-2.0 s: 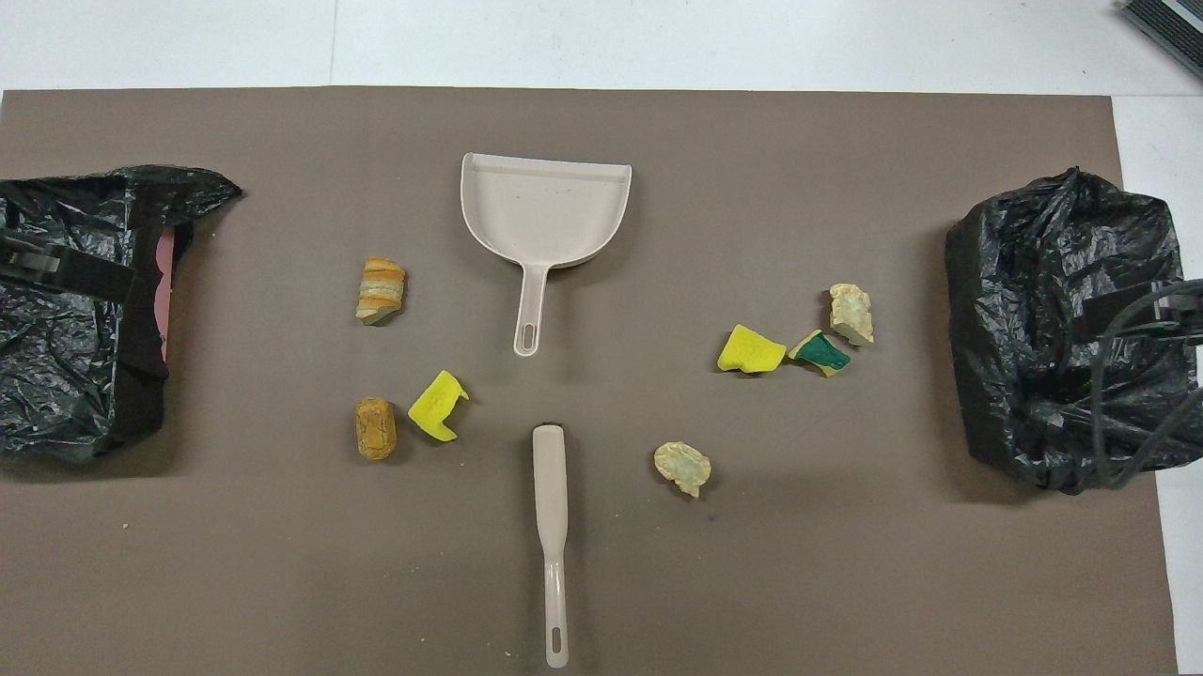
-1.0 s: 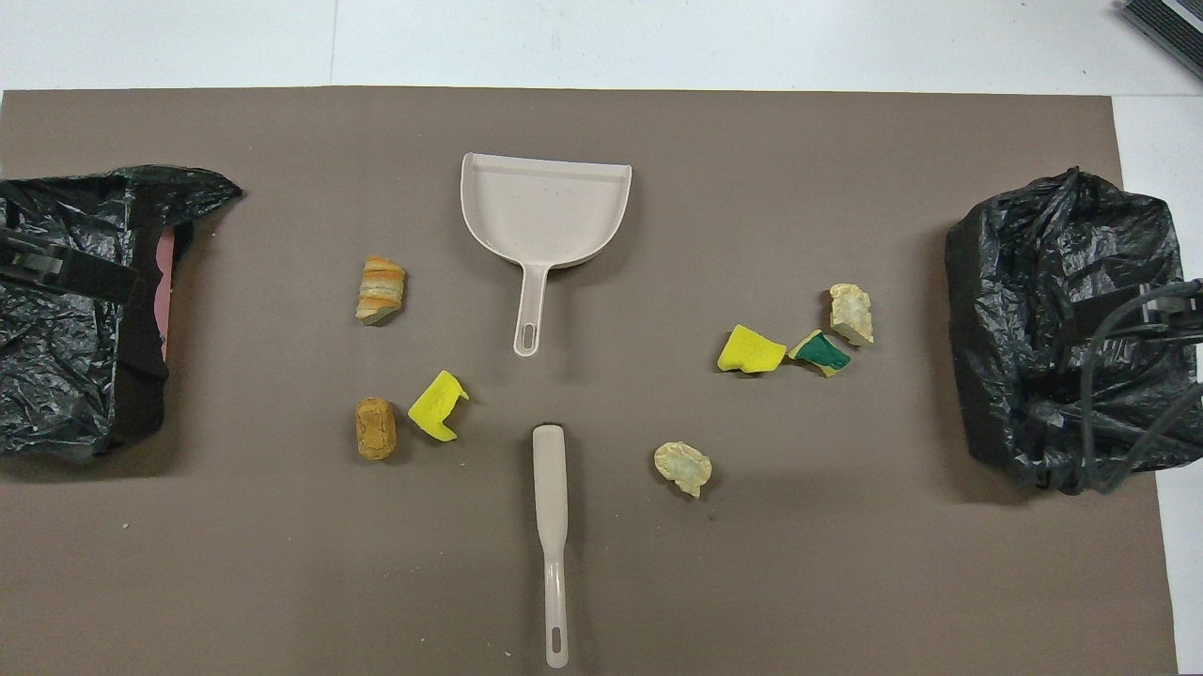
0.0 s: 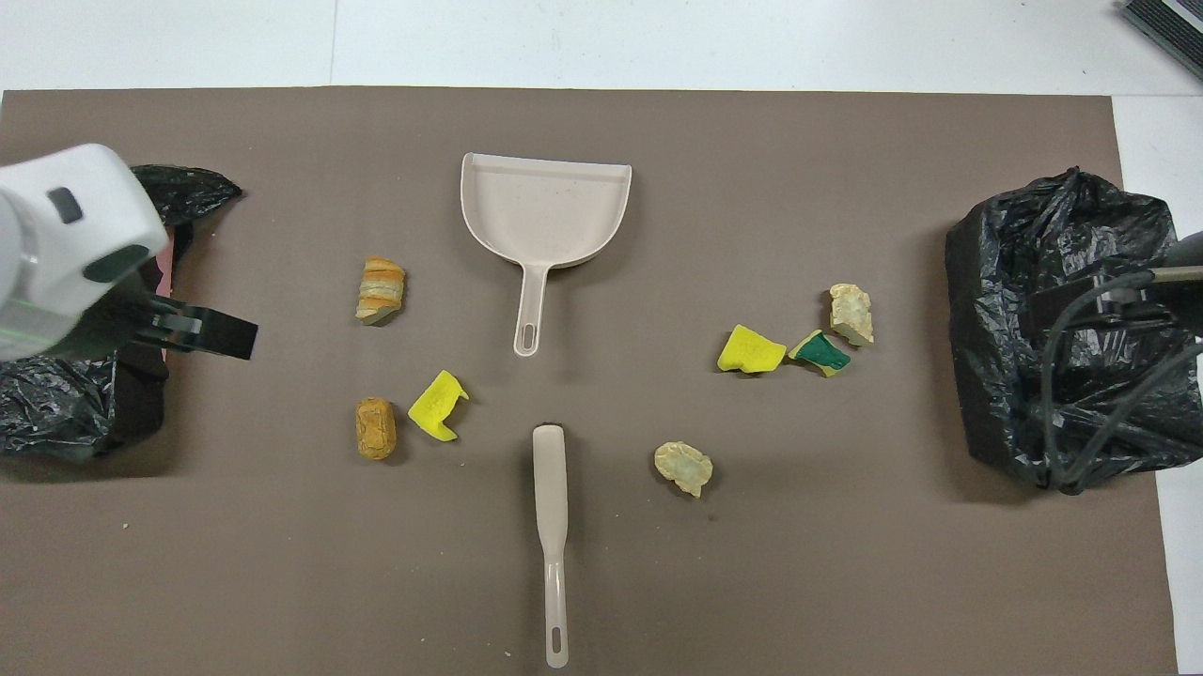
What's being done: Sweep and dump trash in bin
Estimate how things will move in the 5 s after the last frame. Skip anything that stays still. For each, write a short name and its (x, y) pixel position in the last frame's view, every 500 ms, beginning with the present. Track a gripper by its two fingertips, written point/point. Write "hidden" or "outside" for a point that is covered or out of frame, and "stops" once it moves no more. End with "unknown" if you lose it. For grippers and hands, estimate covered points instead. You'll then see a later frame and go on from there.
beige dustpan: (543, 225) (543, 225) (543, 225) (543, 225) (543, 225) (543, 225) (547, 227) (578, 214) (589, 211) (600, 236) (608, 293)
beige hand brush: (551, 533) (551, 533) (551, 533) (551, 533) (551, 533) (551, 533) (545, 522) (429, 458) (322, 369) (268, 315) (263, 313)
robot's left gripper: (255, 350)/(153, 331) (418, 451)/(323, 436) (507, 522)/(419, 508) (610, 577)/(532, 565) (609, 592)/(537, 582) (579, 601)/(535, 595) (546, 590)/(524, 587) (413, 537)/(389, 531) (302, 441)/(279, 434) (243, 375)/(223, 367) (239, 374)/(219, 366)
robot's right gripper: (1122, 321)/(1022, 322) (981, 288)/(889, 289) (805, 273)/(724, 264) (672, 295)/(599, 280) (594, 294)/(526, 275) (576, 300)/(522, 289) (567, 299)/(534, 293) (596, 276)/(572, 273) (616, 282)/(591, 285) (677, 300)/(654, 315) (705, 321)/(694, 345)

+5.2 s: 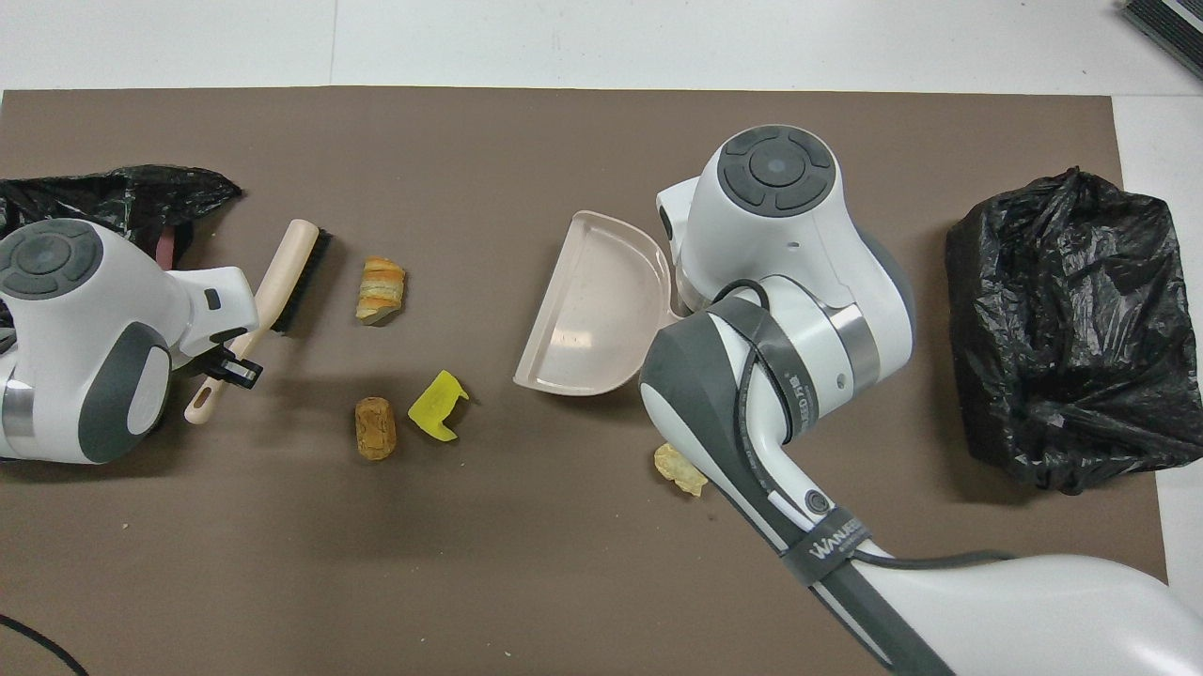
beige dustpan: (611, 314) (617, 365) (616, 394) (608, 387) (605, 387) (602, 387) (599, 386) (594, 385) stops
beige hand brush: (261, 312) (275, 321) (323, 348) (384, 375) (434, 392) (426, 413) (356, 449) (314, 474) (368, 463) (439, 464) (494, 480)
striped croissant piece: (382, 289) (382, 289) (409, 307) (475, 341) (563, 381) (615, 405) (611, 404) (605, 404) stops
brown nugget: (376, 428) (376, 428) (376, 428) (376, 428) hidden hidden hidden (377, 428) (399, 424) (470, 417) (517, 403)
L-shaped yellow sponge piece: (436, 406) (436, 406) (436, 406) (458, 416) (511, 440) (542, 454) (539, 453) (533, 453) (526, 456) (528, 456) (548, 449)
robot's left gripper: (243, 377)/(224, 369) (260, 390)/(241, 381) (289, 403)/(271, 393) (394, 453)/(377, 442) (496, 491)/(478, 481) (400, 485)/(379, 478) (331, 518)/(307, 521) (336, 532)/(313, 540) (420, 517)/(399, 523) (480, 526)/(459, 531) (540, 544)/(520, 550)
robot's right gripper: (713, 334)/(709, 359) (715, 369)/(716, 394) (710, 375)/(708, 400) (698, 374)/(695, 399) (697, 375)/(695, 399) (697, 375)/(695, 400) (694, 372)/(691, 397) (684, 374)/(681, 399) stops

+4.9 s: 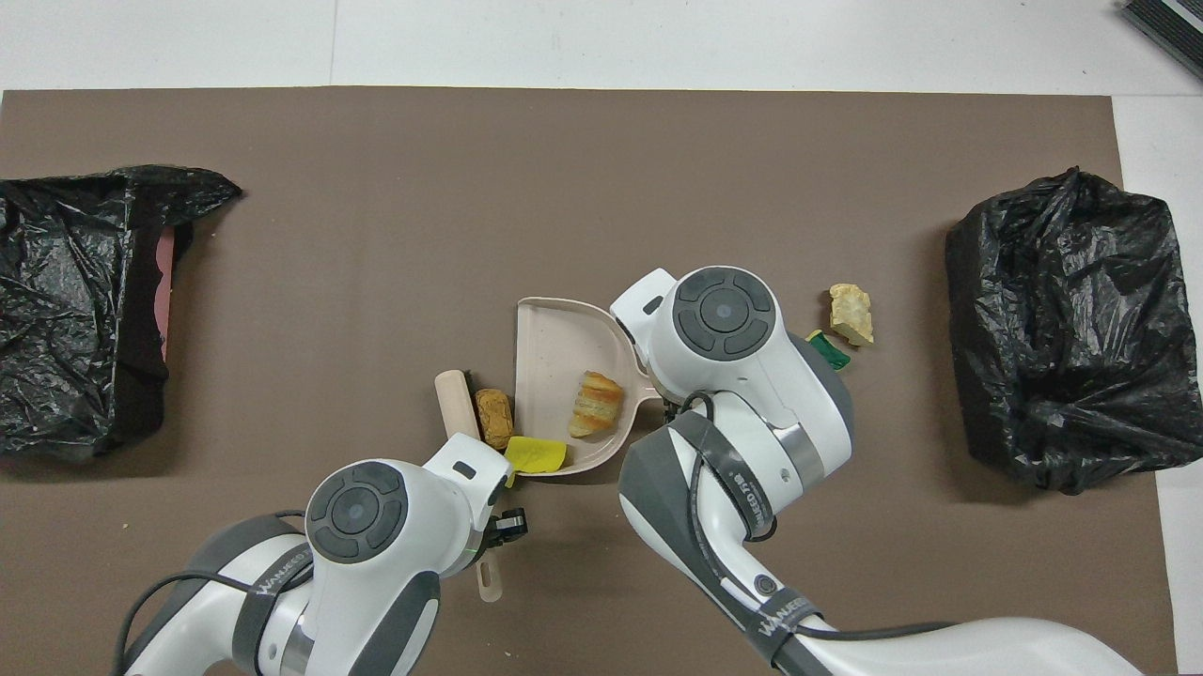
beige dustpan: (586, 387) (586, 386) (603, 356) (662, 322) (784, 305) (938, 290) (1126, 313) (1200, 315) (1201, 315) (1201, 315) (1201, 301)
beige hand brush: (468, 477) (527, 470) (497, 436) (469, 440) (494, 489) (538, 545) (550, 552) (556, 563) stops
striped croissant piece: (598, 404) (603, 402) (623, 374) (683, 343) (799, 328) (942, 318) (1147, 343) (1201, 344) (1185, 335) (1089, 361) (1083, 362)
brown nugget: (494, 417) (549, 382) (575, 345) (633, 311) (747, 291) (894, 271) (1095, 294) (1153, 297) (1083, 290) stops
L-shaped yellow sponge piece: (534, 456) (571, 436) (585, 403) (634, 372) (744, 356) (884, 339) (1084, 363) (1149, 364) (1122, 352) (1055, 399) (1051, 402)
robot's left gripper: (522, 546)/(502, 552) (555, 487)/(535, 494) (520, 475)/(499, 482) (476, 489)/(453, 492) (508, 571)/(486, 573) (552, 617)/(531, 615) (551, 618)/(530, 615) (560, 635)/(539, 633) (565, 637)/(533, 635) (589, 628)/(528, 623) (513, 499)/(435, 498)
robot's right gripper: (676, 374)/(674, 398) (678, 372)/(676, 396) (702, 344)/(698, 368) (755, 319)/(751, 344) (913, 297)/(910, 323) (1114, 310)/(1109, 336) outside outside outside outside outside

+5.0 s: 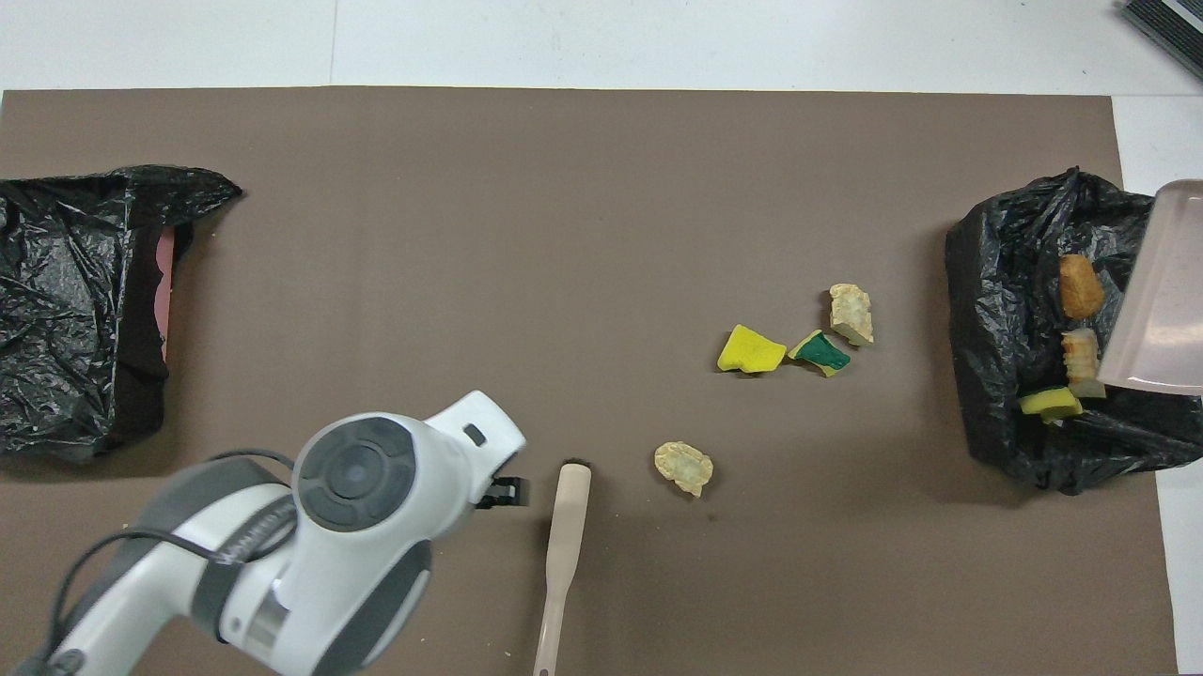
beige dustpan: (1201, 300) (1095, 279) (1005, 263) (818, 243) (746, 233) (607, 251) stops
robot's left gripper: (499, 488)/(421, 486) (340, 380)/(251, 369) (188, 340)/(79, 323) (119, 319)/(9, 302) (118, 320)/(8, 303) (114, 321)/(4, 304) (114, 321)/(4, 304) (114, 321)/(4, 304) (119, 322)/(9, 305) (248, 290)/(145, 267) (475, 290)/(389, 280)
robot's right gripper: outside outside (1092, 334)/(1061, 344) (862, 314)/(834, 315) (675, 321)/(649, 318) (606, 319)/(579, 313) (622, 326)/(552, 312) (595, 423)/(519, 412) (585, 585)/(510, 572) (590, 628)/(521, 615) (565, 626)/(545, 622)

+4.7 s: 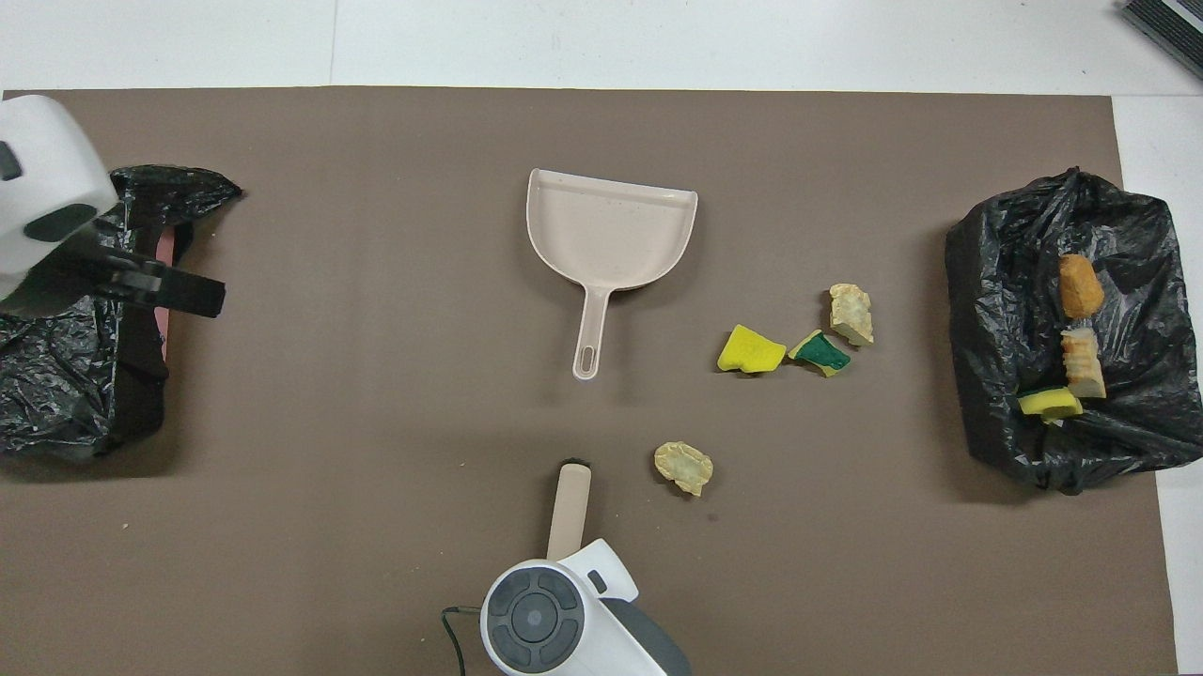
beige dustpan: (607, 244) (607, 244) (607, 244) (607, 244) (604, 240) (590, 250) (576, 263) (566, 299) (567, 345) (564, 364) (563, 367)
beige hand brush: (562, 563) (562, 563) (646, 555) (739, 515) (870, 394) (886, 380) (894, 370) (863, 375) (825, 390) (816, 388) (705, 402)
yellow sponge chunk: (750, 351) (750, 351) (750, 351) (750, 351) (750, 351) (750, 351) (750, 351) (747, 351) (720, 349) (712, 351) (610, 375)
green and yellow sponge piece: (820, 353) (820, 353) (820, 353) (820, 353) (820, 353) (820, 353) (818, 354) (803, 361) (769, 379) (761, 381) (662, 408)
pale bread chunk: (851, 314) (851, 314) (851, 314) (851, 314) (851, 314) (851, 314) (848, 314) (812, 320) (774, 332) (765, 334) (653, 354)
robot's left gripper: (332, 283)/(236, 264) (522, 295)/(440, 287) (609, 322)/(536, 317) (617, 335)/(559, 330) (599, 334)/(576, 332) (541, 342)/(520, 329) (472, 342)/(462, 320) (459, 367)/(454, 344) (454, 383)/(451, 359) (450, 390)/(448, 366) (448, 391)/(446, 367)
robot's right gripper: (582, 626)/(529, 616) (573, 634)/(554, 630) (658, 617)/(637, 611) (793, 537)/(771, 532) (887, 445)/(865, 445) (929, 414)/(909, 417) (900, 417)/(882, 424) (853, 437)/(834, 442) (873, 431)/(853, 434) (786, 446)/(768, 449) (660, 457)/(642, 461)

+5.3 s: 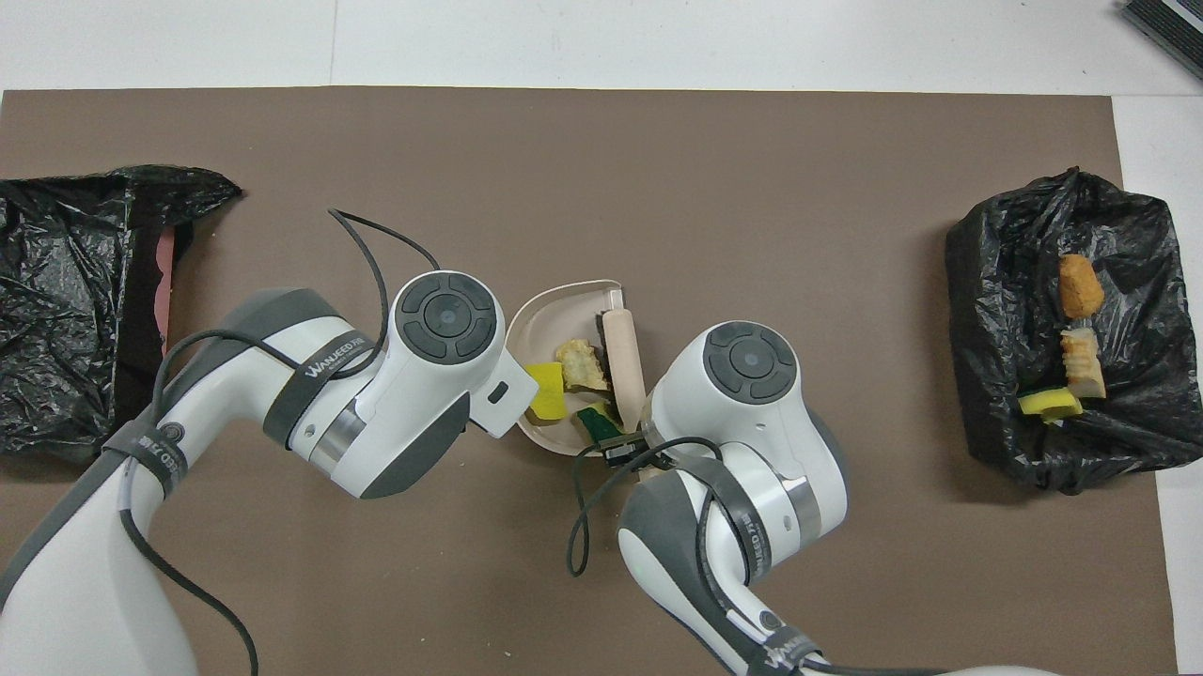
beige dustpan: (562, 368) (549, 383) (536, 398) (536, 412) (536, 422) (536, 422) (530, 422) (480, 397) (367, 370) (260, 343) (65, 296)
beige hand brush: (633, 411) (678, 431) (723, 450) (716, 471) (666, 473) (585, 444) (595, 456) (628, 481) (609, 534) (599, 534) (593, 527)
yellow sponge chunk: (545, 391) (527, 400) (510, 409) (508, 421) (505, 432) (500, 435) (493, 446) (444, 424) (327, 402) (225, 385) (43, 368)
green and yellow sponge piece: (598, 424) (644, 428) (691, 432) (688, 437) (643, 429) (568, 406) (566, 420) (534, 379) (423, 348) (314, 318) (94, 272)
pale bread chunk: (581, 366) (573, 378) (566, 390) (566, 404) (556, 416) (538, 419) (520, 426) (472, 408) (363, 383) (261, 361) (67, 327)
round pastry piece: hidden hidden (680, 468) (668, 475) hidden hidden hidden (586, 477) (580, 478) (571, 477) (565, 474)
robot's left gripper: (434, 387)/(433, 364) (415, 383)/(420, 359) (414, 402)/(419, 378) (413, 406)/(418, 383) (413, 407)/(418, 383) (411, 406)/(416, 383) (393, 402)/(397, 379) (345, 388)/(349, 364) (224, 367)/(228, 341) (49, 365)/(47, 337) outside
robot's right gripper: (649, 452)/(631, 456) (723, 486)/(703, 485) (756, 535)/(736, 533) (707, 539)/(688, 536) (645, 502)/(626, 499) (581, 508)/(561, 506) (618, 494)/(597, 491) (644, 551)/(623, 549) (617, 598)/(598, 595) (598, 581)/(579, 578) (595, 578)/(576, 574)

